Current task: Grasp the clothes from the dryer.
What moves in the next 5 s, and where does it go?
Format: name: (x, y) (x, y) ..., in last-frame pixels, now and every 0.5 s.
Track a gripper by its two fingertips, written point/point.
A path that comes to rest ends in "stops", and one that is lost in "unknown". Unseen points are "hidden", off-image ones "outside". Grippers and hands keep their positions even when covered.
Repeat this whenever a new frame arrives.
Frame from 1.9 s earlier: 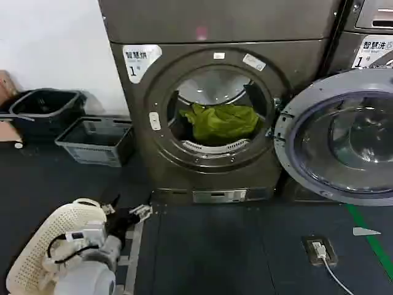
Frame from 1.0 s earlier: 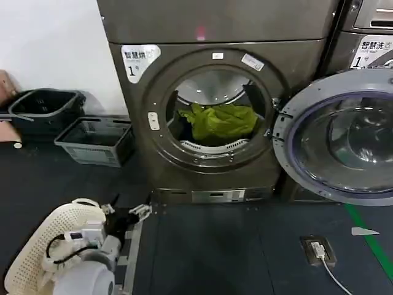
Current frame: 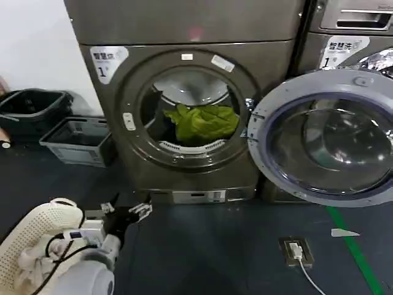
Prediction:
green garment: (204, 124) (196, 124) (185, 124) (177, 125) (174, 126) (173, 127) (172, 131) (173, 136) (173, 143) (171, 150) (168, 158)

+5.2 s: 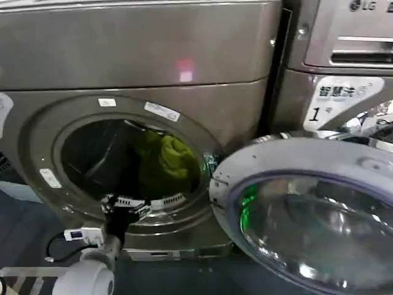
green garment: (166, 162) (165, 171) (163, 183) stops
black robot gripper: (118, 194)/(149, 195) (117, 192)/(149, 194) (117, 191)/(149, 192) (119, 182)/(151, 183) (128, 166)/(156, 168) (130, 162)/(156, 165) (128, 168)/(154, 169) (122, 178)/(147, 180) (123, 188)/(148, 191) (129, 194)/(152, 198) (142, 194)/(153, 195)

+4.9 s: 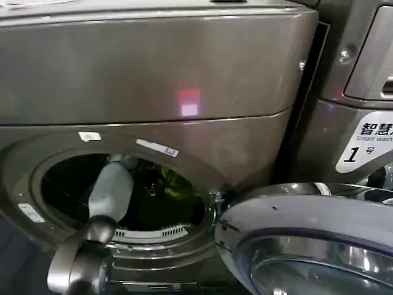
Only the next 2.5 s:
green garment: (166, 183) (167, 183) (161, 178) (159, 172) (153, 169) (151, 169)
black robot gripper: (141, 194)/(153, 196) (147, 192)/(152, 193) (148, 182)/(153, 183) (151, 165)/(156, 166) (145, 158)/(150, 159) (143, 156)/(148, 157)

